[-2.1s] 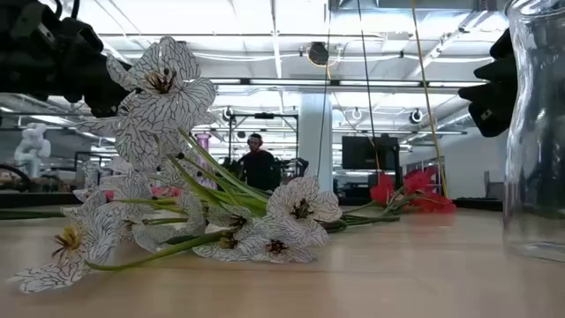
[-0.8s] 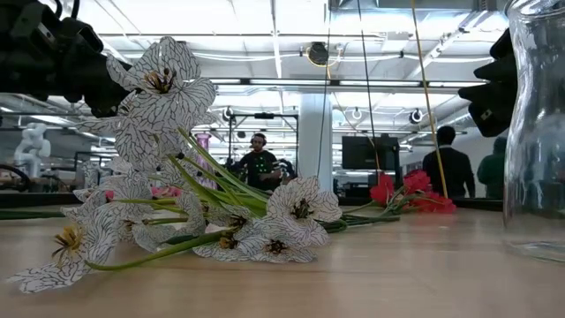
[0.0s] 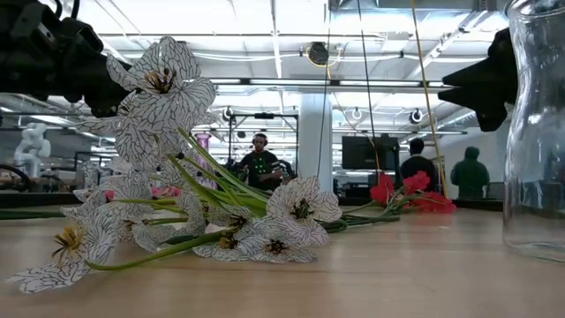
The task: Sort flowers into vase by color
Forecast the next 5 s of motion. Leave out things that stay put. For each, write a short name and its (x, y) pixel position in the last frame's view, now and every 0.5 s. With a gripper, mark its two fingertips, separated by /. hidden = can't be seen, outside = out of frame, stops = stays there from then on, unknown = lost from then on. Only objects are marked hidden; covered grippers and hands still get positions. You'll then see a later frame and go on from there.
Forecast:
red flower bunch: (402, 196) (402, 196) (402, 196) (402, 196) (402, 196) (399, 197) (398, 182) (413, 102) (422, 39) hidden hidden
white veined flower bunch: (185, 185) (185, 185) (185, 185) (185, 185) (185, 185) (185, 185) (187, 186) (197, 189) stops
robot's right gripper: (441, 83)/(437, 95) (411, 57)/(413, 68) (371, 83)/(384, 89) (384, 142)/(403, 145) (384, 191)/(417, 190) (387, 216)/(420, 218) (391, 208)/(393, 209) (384, 99)/(385, 99) (404, 10)/(404, 10) outside outside

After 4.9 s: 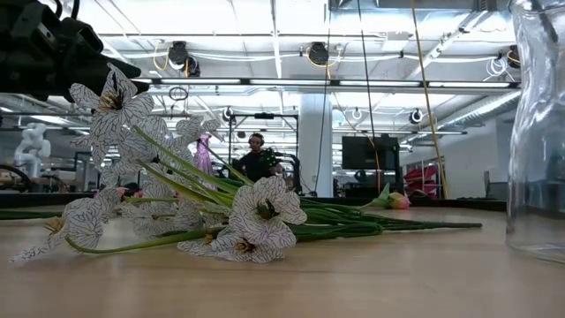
robot's left gripper: (147, 86)/(138, 72) (147, 86)/(138, 72) (147, 86)/(138, 72) (147, 86)/(138, 72) (147, 86)/(138, 72) (147, 86)/(138, 72) (147, 86)/(138, 73) (147, 86)/(138, 72) (147, 86)/(138, 72) (150, 87)/(144, 69) (164, 77)/(165, 62)
robot's right gripper: outside outside outside outside outside outside outside outside (545, 72)/(556, 82) (562, 103)/(563, 104) (486, 152)/(486, 152)

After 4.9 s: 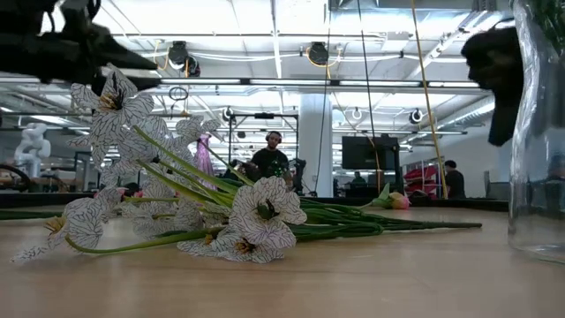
pink blossom bunch: (138, 195) (138, 195) (138, 195) (138, 195) (138, 195) (138, 195) (132, 193) (125, 190) (131, 162) (156, 93) (176, 39)
purple glass vase: (203, 170) (203, 170) (203, 170) (203, 170) (200, 170) (194, 170) (187, 170) (181, 170) stops
robot's left gripper: (159, 81)/(158, 65) (183, 82)/(192, 74) (159, 117)/(174, 111) (137, 159)/(153, 159) (137, 198)/(153, 197) (140, 199)/(156, 198) (133, 199)/(150, 198) (119, 214)/(135, 215) (117, 183)/(118, 183) (130, 119)/(130, 119) (174, 47)/(174, 46)
robot's right gripper: (493, 144)/(493, 144) (457, 153)/(457, 153) (439, 166)/(440, 166) (433, 166)/(433, 166) (426, 162)/(426, 162) stops

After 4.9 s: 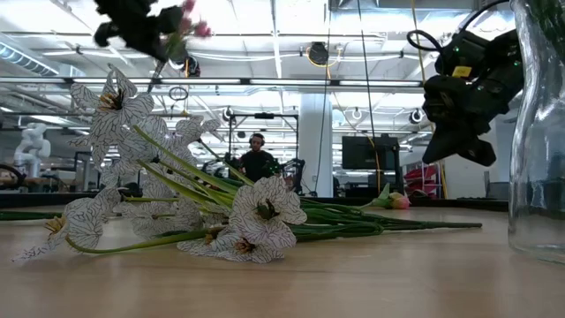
pink blossom bunch: (175, 39) (181, 41) (186, 43) (186, 47) (185, 55) (183, 74) (187, 77) (202, 69) (202, 69) (201, 74) (201, 74)
robot's left gripper: (168, 58)/(168, 58) (185, 51)/(185, 51) (188, 61)/(188, 61) (181, 49)/(181, 49) (185, 80)/(185, 80) (179, 107)/(179, 107) (182, 109)/(186, 107) (188, 108)/(192, 106) (189, 108)/(193, 106) (184, 109)/(194, 104) (184, 89)/(195, 82)
robot's right gripper: (423, 161)/(423, 161) (419, 159)/(419, 159) (419, 159)/(419, 159) (419, 159)/(419, 159) (419, 159)/(419, 159) (419, 159)/(419, 159) (418, 160)/(418, 160) (418, 159)/(418, 159) (418, 159)/(418, 159) (417, 159)/(417, 159) (410, 153)/(410, 153)

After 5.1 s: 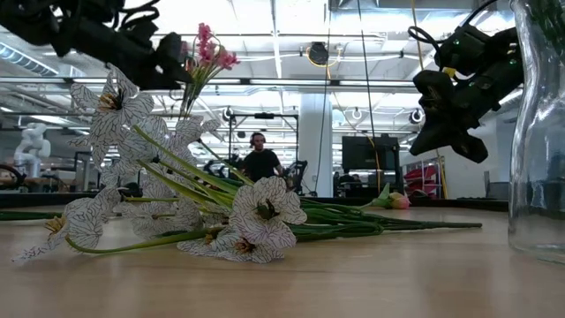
pink rose with long stem: (381, 201) (381, 201) (381, 201) (381, 201) (381, 201) (381, 201) (381, 201) (381, 201) (381, 201) (377, 186) (353, 108)
robot's left gripper: (180, 85)/(192, 79) (160, 75)/(172, 69) (130, 97)/(146, 87) (170, 88)/(182, 72) (177, 93)/(188, 76) (182, 81)/(187, 65) (164, 71)/(157, 56) (155, 68)/(145, 48) (157, 66)/(147, 46) (157, 66)/(147, 46) (171, 44)/(169, 22)
robot's right gripper: (410, 153)/(410, 153) (410, 153)/(410, 153) (400, 143)/(400, 143) (392, 135)/(395, 140) (378, 147)/(393, 157) (374, 172)/(394, 180) (370, 171)/(392, 179) (368, 169)/(390, 177) (369, 186)/(390, 194) (373, 211)/(385, 214) (348, 128)/(348, 128)

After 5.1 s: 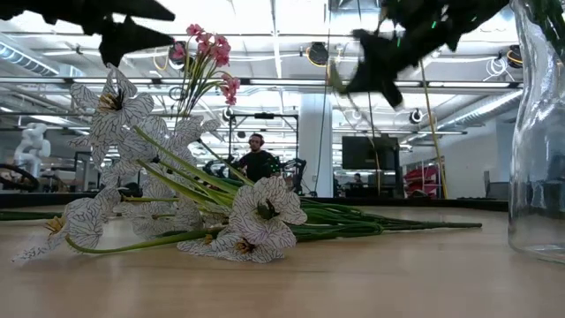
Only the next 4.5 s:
pink rose with long stem: (348, 92) (313, 31) (294, 42) (294, 44) (295, 50) (269, 47) (207, 33) (162, 30) (163, 44) (167, 52)
robot's left gripper: (176, 37)/(176, 13) (215, 15)/outside (258, 2)/outside (292, 5)/outside outside outside outside (169, 21)/(169, 21) (180, 34)/(181, 34) (172, 47)/(172, 47)
robot's right gripper: (338, 93)/(338, 93) outside outside outside (281, 0)/(281, 1) (284, 13)/(281, 23) (334, 51)/(333, 68) (335, 66)/(337, 78) stops

